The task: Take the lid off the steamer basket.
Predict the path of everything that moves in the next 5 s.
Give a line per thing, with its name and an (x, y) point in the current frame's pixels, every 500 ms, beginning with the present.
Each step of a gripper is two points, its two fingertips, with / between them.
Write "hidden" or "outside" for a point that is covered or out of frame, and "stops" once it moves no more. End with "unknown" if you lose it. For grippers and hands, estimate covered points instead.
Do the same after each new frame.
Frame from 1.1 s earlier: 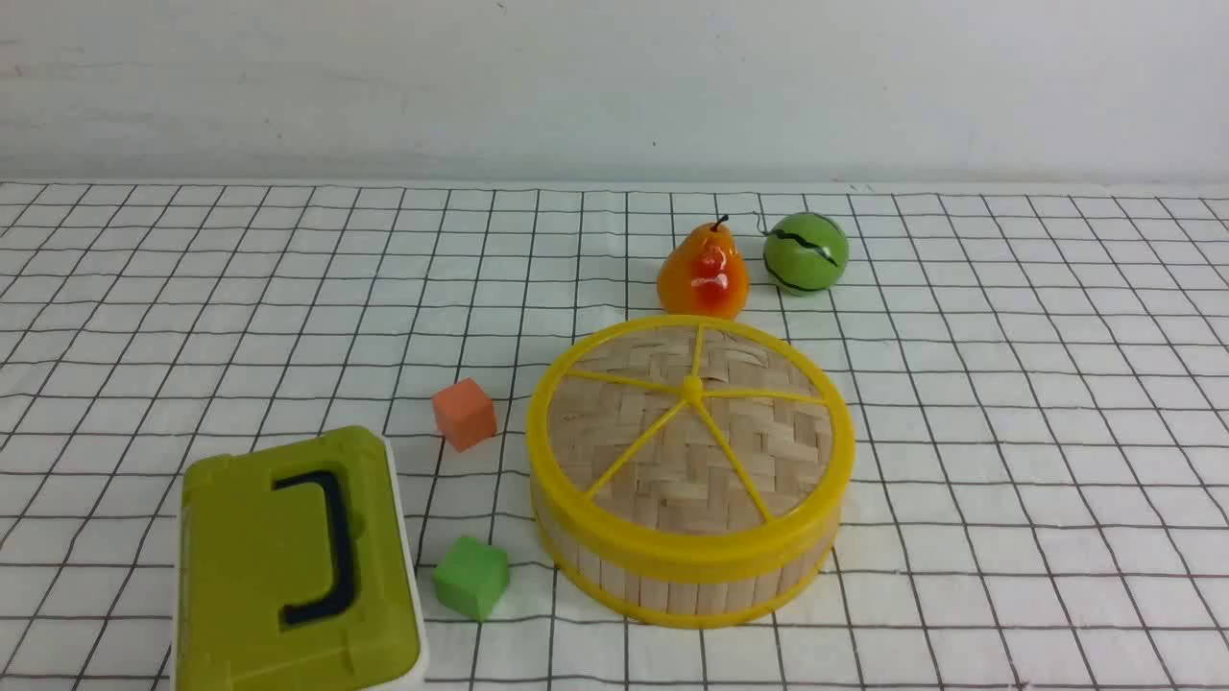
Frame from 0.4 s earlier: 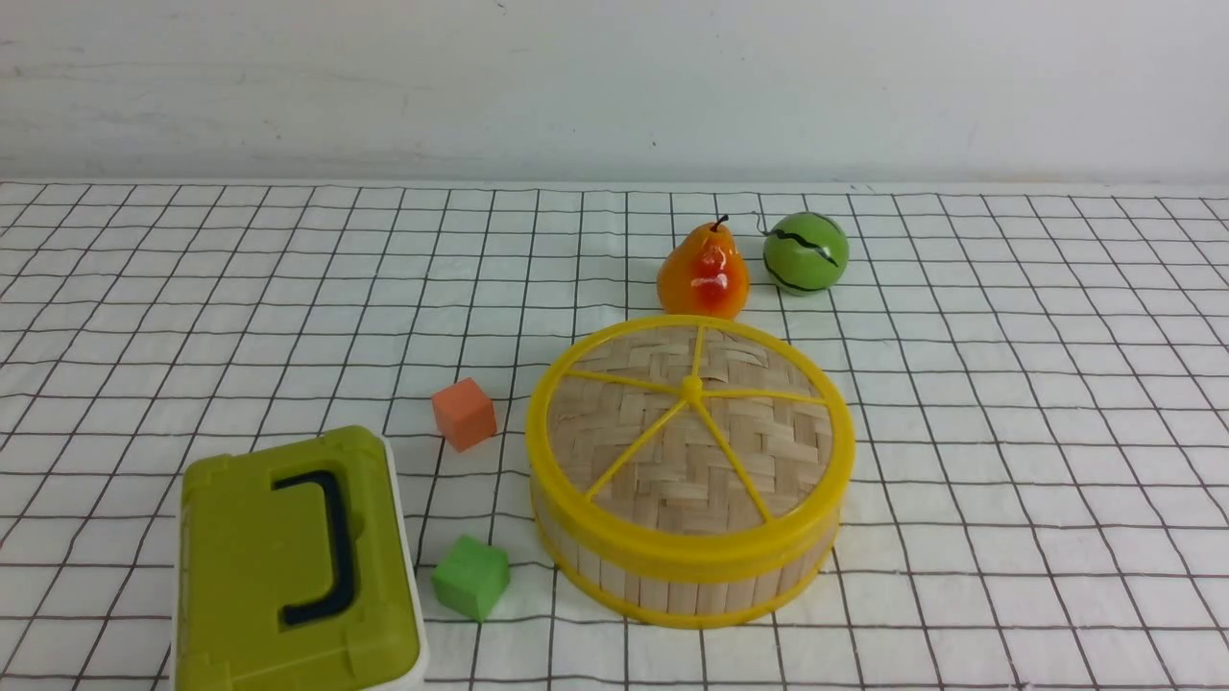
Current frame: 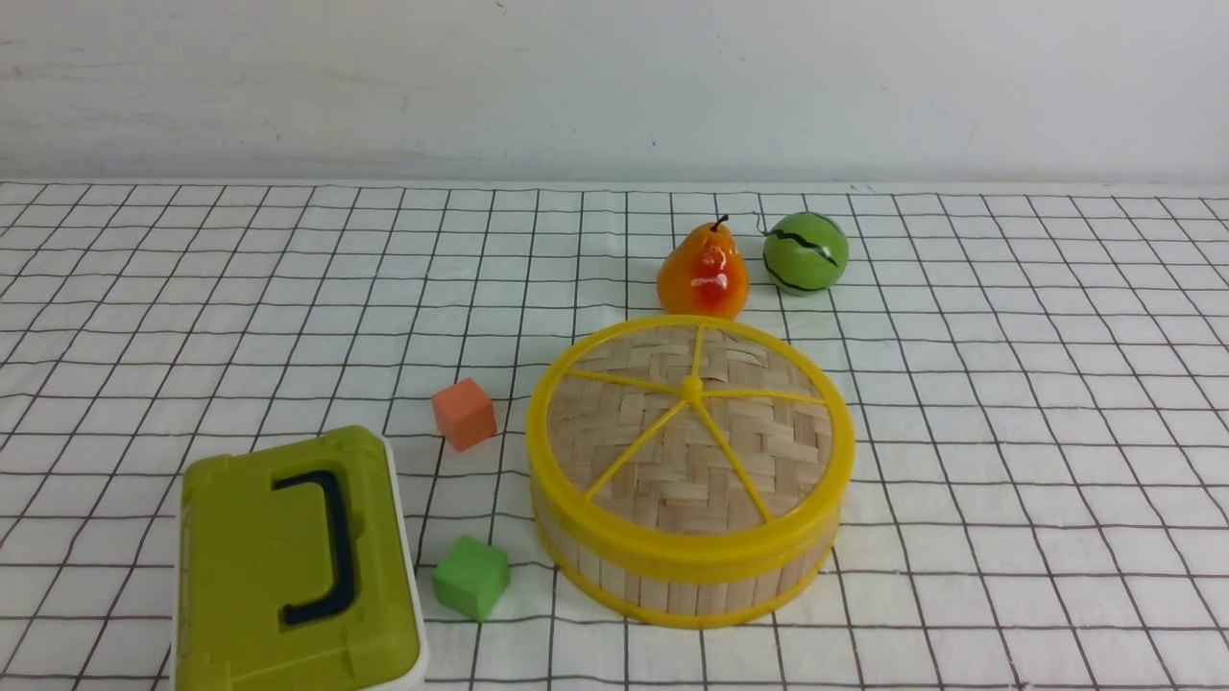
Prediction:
yellow-rimmed woven steamer lid: (691, 434) (691, 434) (691, 434) (691, 434) (691, 434) (691, 434) (691, 434) (691, 434) (784, 388) (1001, 353) (1059, 482)
robot's right gripper: outside outside outside outside outside (1010, 415)/(1010, 413) (738, 379)/(772, 348) (665, 403)/(704, 374) (705, 356)/(719, 347) (1074, 290)/(1093, 284) (1051, 424)/(1069, 422)

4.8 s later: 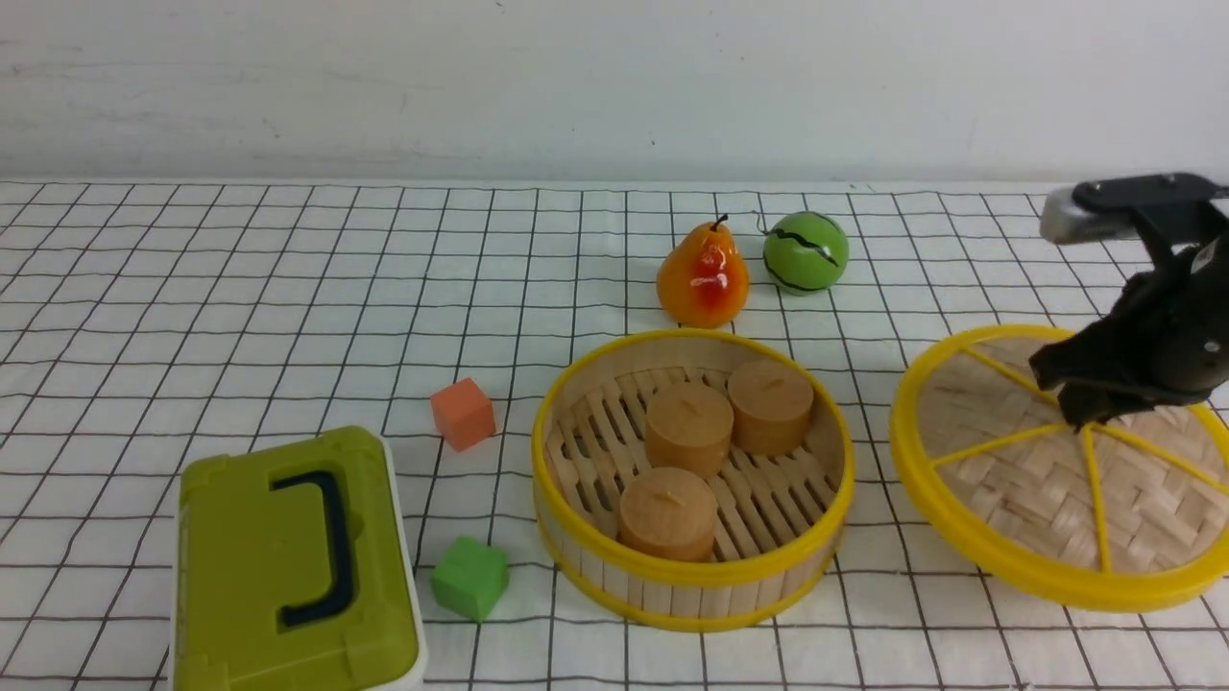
yellow-rimmed woven steamer lid: (1073, 466) (1031, 513) stops
robot's right gripper: (1074, 405)/(1093, 402) (1023, 462)/(1050, 459) (1127, 329)/(1174, 322) outside outside outside outside outside outside stops

